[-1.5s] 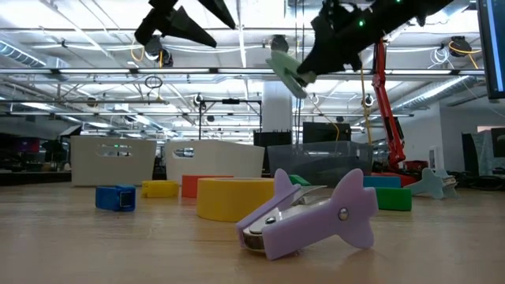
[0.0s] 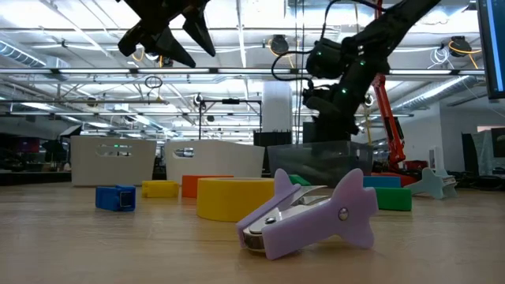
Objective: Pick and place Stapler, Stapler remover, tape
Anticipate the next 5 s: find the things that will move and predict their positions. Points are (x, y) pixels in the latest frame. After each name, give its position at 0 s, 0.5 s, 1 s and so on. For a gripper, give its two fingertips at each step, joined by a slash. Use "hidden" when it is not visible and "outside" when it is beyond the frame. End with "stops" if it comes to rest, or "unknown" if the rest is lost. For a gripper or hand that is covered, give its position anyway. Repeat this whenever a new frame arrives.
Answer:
robot's left gripper: (197, 65)/(215, 54) (197, 66)/(215, 55) (196, 66)/(214, 56) (194, 64)/(213, 53) (187, 67)/(203, 53) (183, 67)/(198, 50) (155, 86)/(163, 69) (149, 88)/(159, 70) (125, 144)/(117, 135) (121, 133)/(167, 118) (94, 173)/(150, 161)
robot's right gripper: (314, 149)/(319, 151) (316, 153)/(322, 155) (314, 152)/(322, 155) (311, 122)/(317, 125) (347, 54)/(347, 59) (373, 53)/(373, 54) (381, 64)/(381, 64) (393, 38)/(393, 38) (396, 34)/(396, 35) stops

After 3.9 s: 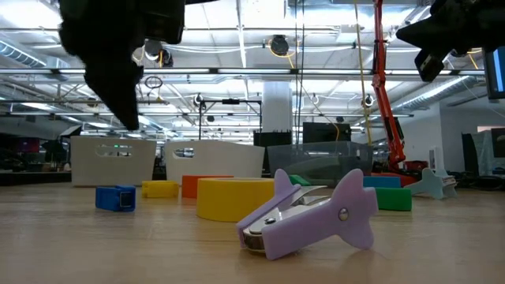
small blue stapler: (115, 198) (115, 198) (115, 198) (116, 198) (118, 198) (126, 196) (135, 195) (195, 149) (275, 79) (297, 56) (305, 44)
robot's left gripper: (135, 133)/(131, 122) (98, 136)/(144, 122) (95, 166)/(150, 154) (97, 199)/(152, 186) (90, 211)/(143, 199) (105, 207)/(131, 202) (132, 201)/(147, 197) (183, 169)/(194, 163) (278, 78)/(282, 71) (302, 47)/(304, 40) (303, 46)/(305, 39)
robot's right gripper: (396, 34)/(396, 35) (396, 34)/(396, 35) (397, 34)/(396, 34) (398, 31)/(398, 32) (400, 30)/(400, 30) (400, 29)/(400, 30) (400, 29)/(399, 30) (399, 29)/(399, 29) (381, 26)/(378, 31) (353, 26)/(343, 53) (315, 19)/(308, 55)

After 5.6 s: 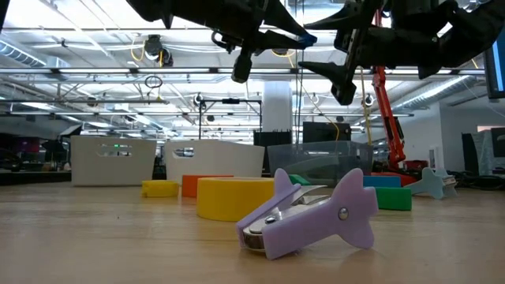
small blue stapler: (308, 40) (308, 41) (308, 41) (308, 42) (307, 56) (306, 90) (313, 112) (324, 126) (335, 140) (340, 147) (342, 149)
robot's left gripper: (304, 44)/(306, 36) (305, 44)/(307, 36) (305, 45)/(307, 37) (303, 51)/(308, 34) (294, 70)/(302, 46) (285, 74)/(292, 51) (225, 66)/(237, 51) (206, 79)/(216, 61) (203, 84)/(213, 64) stops
robot's right gripper: (304, 29)/(300, 62) (303, 35)/(300, 54) (303, 39)/(301, 48) (302, 40)/(301, 47) (301, 47)/(300, 54) (298, 90)/(299, 93) (322, 125)/(324, 127) (336, 126)/(336, 127) (338, 143)/(336, 143) (347, 147)/(344, 146) (345, 146)/(341, 145)

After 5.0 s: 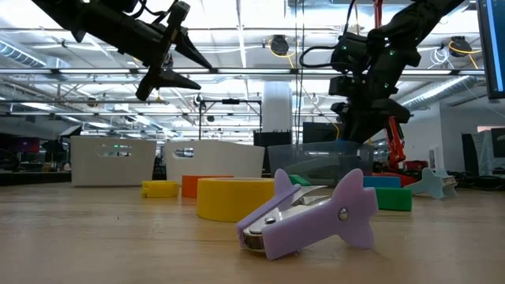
small yellow stapler: (160, 189) (160, 189) (160, 189) (160, 189) (160, 189) (160, 189) (160, 189) (160, 189) (163, 189) (177, 156) (190, 124)
robot's left gripper: (202, 86)/(212, 67) (202, 86)/(212, 67) (204, 84)/(213, 65) (205, 74)/(211, 50) (174, 90)/(184, 63) (149, 138)/(162, 118) (145, 177)/(156, 165) (152, 185)/(163, 175) (149, 199)/(160, 192) (156, 196)/(158, 195) (153, 180)/(156, 177)
robot's right gripper: (345, 146)/(341, 145) (345, 146)/(340, 144) (322, 92)/(322, 93) (343, 49)/(343, 49) (371, 46)/(371, 46) (375, 49)/(375, 49) (377, 44)/(377, 44) stops

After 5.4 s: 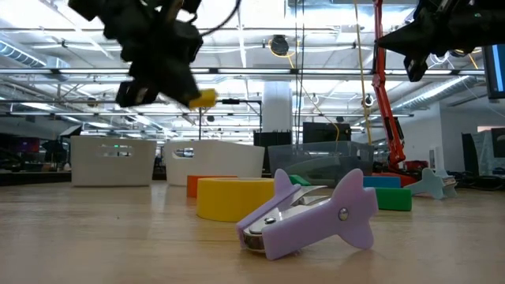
small yellow stapler: (201, 99) (246, 56) (292, 31) (319, 24) (318, 28) (316, 35) (314, 42) (314, 43) (318, 33) (318, 27) (318, 27)
robot's left gripper: (196, 103)/(199, 98) (259, 56)/(261, 51) (294, 30)/(296, 25) (321, 32)/(323, 27) (313, 48)/(315, 43) (313, 47)/(315, 43) (308, 55)/(310, 51) (313, 49)/(315, 44) (317, 33)/(319, 27) stops
robot's right gripper: (376, 43)/(376, 43) (344, 41)/(342, 47) (322, 30)/(317, 49) (321, 29)/(317, 52) (323, 27)/(317, 51) (326, 22)/(319, 46) (331, 12)/(321, 37) (328, 20)/(321, 44) (329, 26)/(324, 48) (326, 20)/(320, 44) (317, 18)/(312, 41)

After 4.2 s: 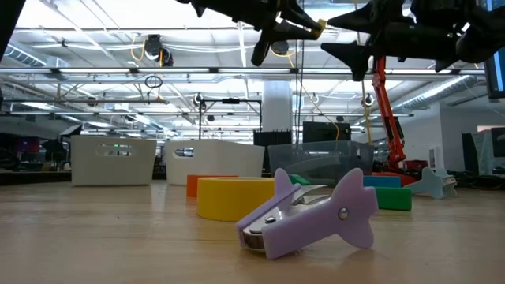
small yellow stapler: (319, 28) (318, 26) (317, 28) (318, 29) (317, 33) (317, 38) (315, 66) (304, 89) (293, 115) (290, 132) (294, 148)
robot's left gripper: (316, 33)/(319, 28) (317, 32)/(319, 27) (317, 33)/(319, 28) (317, 33)/(319, 28) (315, 36)/(317, 30) (303, 59)/(312, 39) (255, 108)/(267, 98) (253, 110)/(263, 100) (232, 99)/(241, 87) (195, 91)/(203, 77) (186, 92)/(194, 78)
robot's right gripper: (328, 23)/(322, 45) (322, 16)/(316, 40) (317, 20)/(312, 39) (316, 24)/(314, 30) (316, 25)/(314, 30) (315, 28)/(314, 33) (314, 62)/(314, 66) (300, 82)/(301, 85) (290, 108)/(291, 110) (289, 124)/(291, 126) (288, 136)/(290, 138)

